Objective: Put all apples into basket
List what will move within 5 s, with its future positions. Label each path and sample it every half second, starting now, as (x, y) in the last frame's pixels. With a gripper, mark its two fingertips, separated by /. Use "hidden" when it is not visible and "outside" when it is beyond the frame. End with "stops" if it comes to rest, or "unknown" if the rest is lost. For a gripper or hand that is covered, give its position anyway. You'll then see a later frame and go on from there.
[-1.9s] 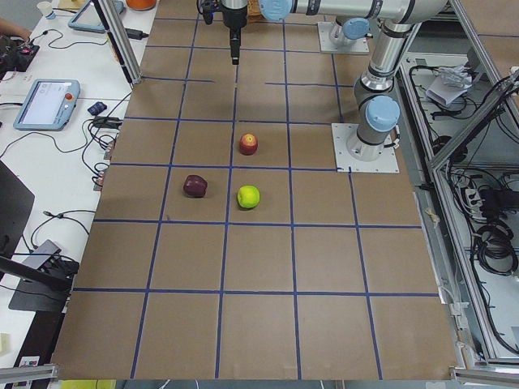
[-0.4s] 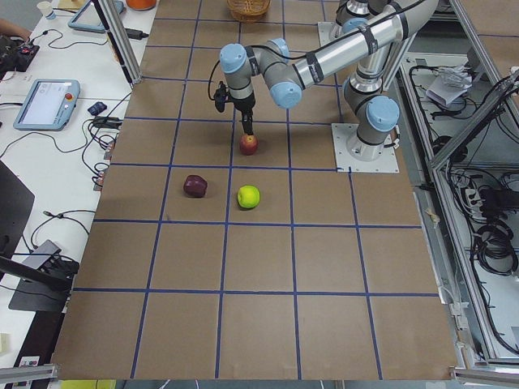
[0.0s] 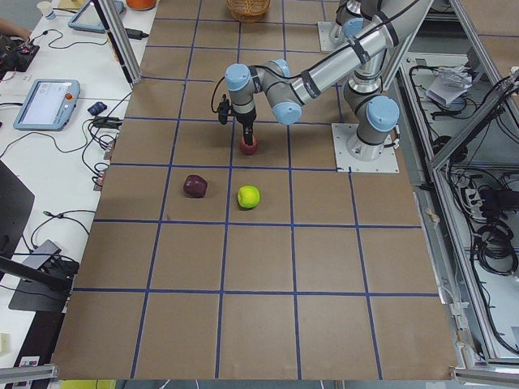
red-yellow apple: (248, 144) (248, 144) (247, 137) (242, 109) (238, 82) (237, 80) (237, 79) (237, 79) (237, 79) (237, 79) (237, 73)
robot's left gripper: (251, 144)/(251, 127) (249, 149)/(249, 131) (250, 153)/(251, 138) (243, 137)/(243, 123) (241, 92)/(240, 77) (242, 86)/(241, 72) (233, 81)/(231, 64) (218, 96)/(219, 79) (234, 157)/(233, 139) (242, 187)/(241, 168) (242, 198)/(241, 179)
robot's right gripper: outside outside outside outside outside outside outside (236, 8)/outside (229, 55)/(232, 44) (231, 81)/(233, 69) (232, 85)/(234, 73)

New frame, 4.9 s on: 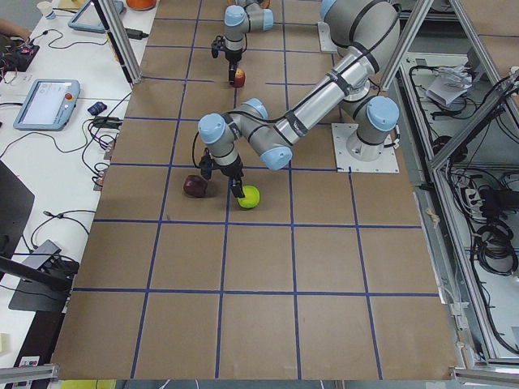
red-yellow apple: (237, 79) (236, 51) (235, 24) (234, 0) (236, 0) (237, 1) hidden hidden hidden hidden hidden
green apple: (248, 197) (249, 197) (250, 197) (249, 192) (237, 151) (225, 111) (227, 91) (231, 77) stops
robot's left gripper: (243, 197)/(241, 177) (244, 204)/(242, 185) (250, 210)/(247, 190) (254, 207)/(251, 188) (238, 184)/(238, 166) (225, 121)/(226, 106) (230, 89)/(229, 74) (234, 84)/(231, 69) (221, 89)/(220, 73) (206, 130)/(209, 112) (194, 168)/(205, 150)
robot's right gripper: (232, 85)/(234, 73) (230, 78)/(231, 69) (222, 34)/(223, 26) outside outside outside outside (234, 14)/(233, 7) (230, 36)/(231, 27) (227, 55)/(229, 46) (226, 76)/(228, 67)

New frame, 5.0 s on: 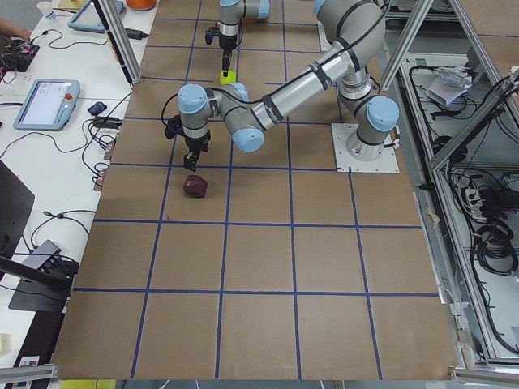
green apple: (228, 79) (228, 79) (231, 64) (238, 36) (244, 9) (246, 2) (246, 4) hidden hidden hidden hidden
dark red apple: (195, 186) (195, 186) (197, 175) (201, 156) (204, 136) (214, 109) (228, 80) (233, 72) stops
robot's left gripper: (194, 170)/(204, 152) (190, 190)/(201, 172) (191, 197)/(201, 179) (191, 196)/(200, 180) (198, 161)/(204, 145) (220, 102)/(219, 88) (232, 80)/(228, 67) (233, 81)/(229, 67) (222, 80)/(220, 65) (227, 73)/(226, 55) (237, 60)/(238, 43)
robot's right gripper: (226, 77)/(228, 68) (226, 84)/(227, 75) (225, 80)/(227, 70) (227, 30)/(226, 19) (241, 0)/outside (247, 1)/outside (242, 6)/outside (236, 31)/(236, 21) (234, 46)/(234, 38) (233, 68)/(232, 60) (234, 82)/(232, 74)

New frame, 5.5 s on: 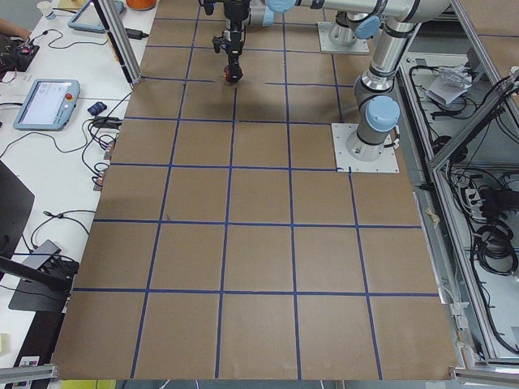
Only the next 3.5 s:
robot's right gripper: (234, 83)/(232, 75) (229, 42)/(228, 35) outside outside outside outside outside outside

